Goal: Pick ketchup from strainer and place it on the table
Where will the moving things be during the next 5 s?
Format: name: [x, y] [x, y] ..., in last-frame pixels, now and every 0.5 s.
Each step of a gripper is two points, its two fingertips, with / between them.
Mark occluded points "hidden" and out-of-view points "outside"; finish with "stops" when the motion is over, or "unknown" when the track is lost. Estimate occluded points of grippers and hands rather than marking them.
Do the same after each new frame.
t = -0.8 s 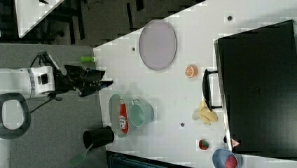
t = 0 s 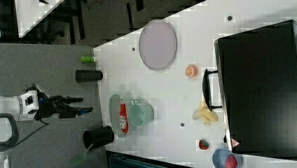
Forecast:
red ketchup bottle: [123, 117] [123, 117] [123, 117] [123, 117] [123, 117] [123, 117] [123, 113] [125, 101] [127, 88] [133, 79] [158, 86]
robot gripper: [93, 109]/[84, 99] [94, 119]/[86, 115] [99, 124]/[92, 124] [110, 123]/[105, 123] [122, 123]/[117, 122] [127, 122]/[123, 121] [126, 118]/[123, 117] [128, 107]/[125, 105] [131, 96]/[127, 93] [137, 89]/[133, 85] [162, 96]/[157, 92]

